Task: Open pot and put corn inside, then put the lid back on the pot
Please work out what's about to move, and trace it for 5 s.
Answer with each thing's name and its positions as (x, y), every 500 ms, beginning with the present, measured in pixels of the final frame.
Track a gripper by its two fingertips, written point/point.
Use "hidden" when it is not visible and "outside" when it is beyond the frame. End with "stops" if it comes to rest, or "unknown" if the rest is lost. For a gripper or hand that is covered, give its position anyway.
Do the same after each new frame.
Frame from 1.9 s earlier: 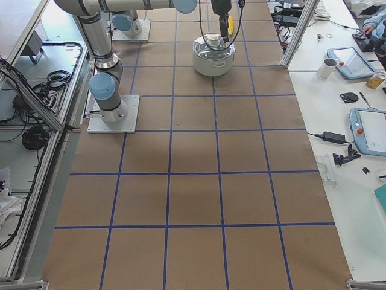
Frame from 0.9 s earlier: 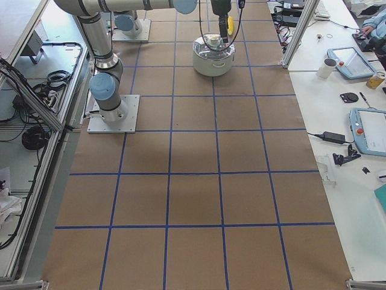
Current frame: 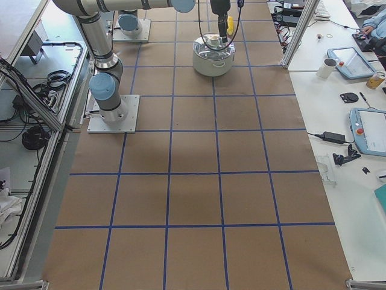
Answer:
yellow corn cob: (230, 25) (230, 25) (230, 25) (230, 25) (230, 25) (230, 25) (230, 25) (230, 24) (233, 15) (235, 7) (237, 3)
robot's left gripper: outside (235, 6)/(223, 10) (237, 16)/(225, 19) (237, 21)/(225, 23) (236, 24)/(224, 25) (235, 25)/(223, 26) (234, 26)/(223, 27) (232, 22)/(226, 22) (235, 9)/(230, 9) (237, 2)/(233, 3) (239, 5)/(234, 6)
robot's right gripper: (227, 30)/(226, 43) (226, 31)/(226, 43) (226, 30)/(225, 43) (226, 30)/(225, 42) (225, 30)/(225, 43) (231, 32)/(233, 44) (237, 28)/(238, 40) (234, 29)/(235, 41) (224, 33)/(225, 43) (220, 35)/(221, 45) (218, 37)/(219, 48)

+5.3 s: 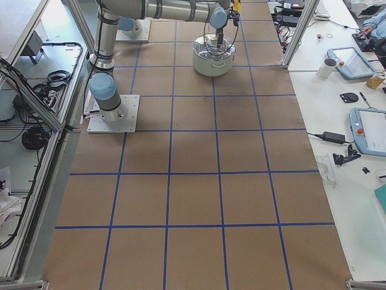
glass pot lid: (213, 46) (213, 46) (213, 46) (213, 46) (214, 42) (217, 42) (221, 51) (220, 60) (219, 69) (219, 74) (219, 74)
yellow corn cob: (237, 5) (237, 5) (236, 5) (236, 5) hidden hidden (231, 25) (225, 35) (219, 44) (217, 49) (217, 51)
robot's left gripper: (239, 6)/(234, 7) (239, 7)/(234, 9) (239, 8)/(234, 9) (239, 8)/(234, 10) (239, 9)/(234, 11) (238, 15)/(233, 17) (234, 26)/(229, 27) (226, 39)/(221, 41) (223, 43)/(217, 44) (227, 38)/(213, 42) (228, 27)/(214, 32)
robot's right gripper: (218, 38)/(219, 48) (217, 38)/(217, 48) (216, 38)/(217, 47) (216, 40)/(216, 46) (216, 35)/(216, 41) (219, 32)/(219, 39) (222, 43)/(222, 49) (221, 54)/(223, 62) (222, 60)/(223, 68) stops

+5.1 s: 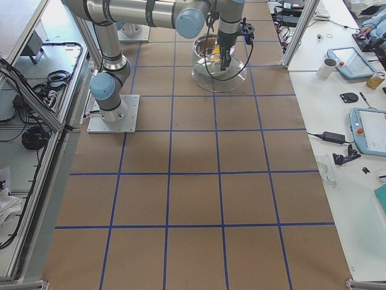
glass pot lid: (219, 74) (219, 74) (219, 74) (218, 73) (218, 70) (220, 53) (222, 40) (219, 38) (215, 37) stops
robot's left gripper: (228, 23)/(214, 28) (228, 7)/(217, 15) (223, 3)/(217, 12) outside/(215, 4) outside outside outside outside stops
robot's right gripper: (222, 62)/(223, 70) (222, 62)/(223, 70) (222, 62)/(223, 70) (222, 63)/(223, 71) (221, 59)/(222, 66) (224, 44)/(225, 51) (225, 31)/(225, 38) (222, 25)/(221, 33) (219, 30)/(219, 37) (218, 34)/(218, 41) (218, 35)/(217, 41)

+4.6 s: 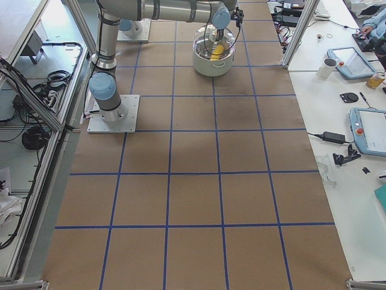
robot's right gripper: (218, 34)/(217, 41) (218, 35)/(217, 42) (217, 36)/(216, 43) (216, 37)/(215, 44) (215, 37)/(215, 44) (216, 37)/(215, 45) (217, 33)/(216, 45) (218, 35)/(218, 47) (210, 34)/(211, 47) (208, 30)/(208, 41) (209, 30)/(209, 41)

